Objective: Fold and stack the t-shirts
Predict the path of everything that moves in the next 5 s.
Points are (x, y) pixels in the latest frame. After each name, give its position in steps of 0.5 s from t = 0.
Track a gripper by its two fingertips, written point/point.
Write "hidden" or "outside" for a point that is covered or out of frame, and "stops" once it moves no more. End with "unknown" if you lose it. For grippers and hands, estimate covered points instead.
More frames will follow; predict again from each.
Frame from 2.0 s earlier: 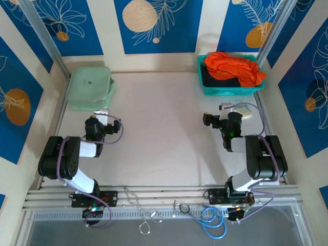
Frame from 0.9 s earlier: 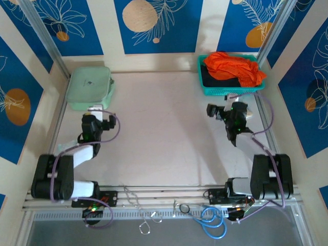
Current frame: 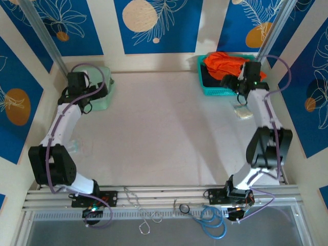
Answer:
orange t-shirt: (235, 68) (235, 68) (235, 68) (235, 68) (225, 71) (184, 93) (137, 153) (137, 154) (137, 154) (140, 150) (153, 136)
robot's left gripper: (84, 93)/(102, 88) (94, 95)/(112, 92) (102, 95)/(121, 95) (102, 95)/(121, 95) (102, 96)/(121, 96) (99, 96)/(119, 96) (96, 102)/(116, 101) (96, 132)/(115, 127) (101, 142)/(118, 135) (112, 145)/(119, 141) (126, 125)/(126, 124)
robot's right gripper: (225, 84)/(240, 89) (227, 67)/(240, 71) (224, 70)/(230, 71) (227, 70)/(227, 70) (228, 56)/(228, 56) (186, 70)/(186, 70) (160, 131)/(168, 127) (156, 148)/(170, 143) (145, 178)/(156, 170) (162, 150)/(162, 150) (183, 120)/(183, 120)

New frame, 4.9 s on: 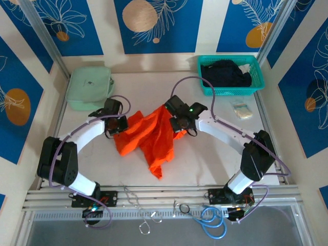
orange t-shirt: (151, 137) (160, 132) (160, 132) (160, 132) (160, 132) (165, 129) (173, 120) (175, 120) stops
robot's left gripper: (124, 128)/(125, 128) (122, 113)/(123, 113) (110, 111)/(128, 109) (113, 140)/(129, 137) (125, 144)/(132, 142) (124, 118)/(124, 118) (126, 98)/(127, 97) (120, 106)/(135, 106) (127, 127)/(137, 125) (135, 123)/(140, 121) (137, 119)/(137, 119)
robot's right gripper: (181, 123)/(181, 123) (206, 115)/(214, 114) (190, 140)/(204, 144) (178, 156)/(188, 163) (179, 158)/(179, 158) (197, 147)/(198, 147) (219, 127)/(219, 127) (216, 120)/(225, 123) (211, 131)/(217, 134) (212, 137)/(218, 140) (212, 138)/(217, 140)

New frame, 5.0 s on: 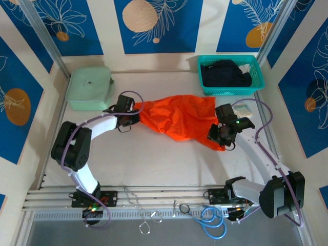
orange t-shirt: (176, 118) (174, 119) (167, 128) (161, 134) (161, 134) (163, 132) (159, 122) (158, 109) (164, 103) (162, 120) (161, 132)
robot's left gripper: (137, 119)/(137, 119) (134, 114)/(134, 114) (117, 138)/(123, 137) (118, 151)/(136, 147) (115, 169)/(132, 162) (122, 162)/(123, 162) (126, 120)/(127, 120) (125, 83)/(126, 82) (133, 86)/(134, 86) (120, 151)/(121, 151) (108, 152)/(120, 149)
robot's right gripper: (212, 138)/(217, 140) (204, 140)/(209, 142) (190, 149)/(197, 151) (210, 143)/(219, 147) (211, 142)/(221, 147) (211, 145)/(211, 145) (216, 115)/(216, 115) (216, 95)/(216, 95) (216, 118)/(216, 118) (204, 145)/(204, 145) (207, 150)/(214, 154)

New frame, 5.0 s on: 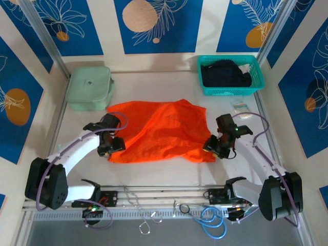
orange t-shirt: (161, 132) (161, 133) (161, 133) (159, 136) (156, 139) (153, 141) stops
robot's left gripper: (108, 152)/(121, 149) (116, 131)/(134, 127) (122, 135)/(139, 133) (121, 134)/(138, 132) (118, 127)/(135, 125) (114, 121)/(132, 119) (115, 136)/(132, 133) (123, 137)/(140, 136) (138, 154)/(151, 155) (135, 149)/(149, 151) (135, 149)/(149, 150)
robot's right gripper: (207, 150)/(214, 154) (207, 110)/(219, 116) (198, 109)/(203, 112) (192, 109)/(192, 109) (166, 146)/(166, 145) (173, 138)/(185, 136) (186, 131)/(194, 133) (186, 133)/(191, 133) (190, 133)/(191, 133) (185, 128)/(189, 128) (184, 129)/(188, 130)

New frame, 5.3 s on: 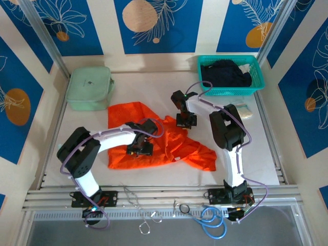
orange t-shirt: (155, 141) (163, 134) (166, 130) (166, 128) (166, 128) (166, 127) (167, 127) (172, 126) (172, 125) (171, 124) (171, 122)
robot's left gripper: (134, 153)/(147, 154) (134, 152)/(147, 154) (135, 151)/(148, 153) (133, 150)/(149, 152) (128, 117)/(145, 120) (123, 112)/(129, 112) (125, 104)/(131, 104) (128, 100)/(135, 101) (122, 85)/(139, 86) (117, 137)/(133, 137) (121, 138)/(136, 137)
robot's right gripper: (188, 128)/(188, 128) (188, 92)/(188, 92) (187, 79)/(187, 79) (182, 71)/(186, 68) (188, 82)/(196, 80) (200, 126)/(204, 127) (208, 136)/(209, 137) (216, 140)/(217, 141) (203, 128)/(210, 131) (193, 158)/(202, 158) (196, 162)/(196, 162)

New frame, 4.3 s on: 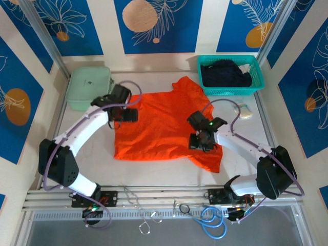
orange t-shirt: (172, 125) (171, 123) (170, 121) (170, 118) (170, 118) (170, 118) (169, 116) (169, 118) (171, 122) stops
robot's left gripper: (117, 117)/(133, 117) (121, 137)/(136, 136) (121, 139)/(136, 138) (121, 139)/(136, 140) (122, 140)/(137, 141) (123, 138)/(138, 139) (123, 131)/(136, 133) (119, 128)/(133, 131) stops
robot's right gripper: (194, 147)/(202, 147) (193, 165)/(199, 164) (195, 148)/(195, 148) (197, 133)/(199, 133) (193, 148)/(200, 147) (202, 148)/(202, 148) (204, 137)/(204, 137) (202, 145)/(202, 145) (209, 164)/(209, 164) (207, 155)/(208, 147) (192, 169)/(193, 161)

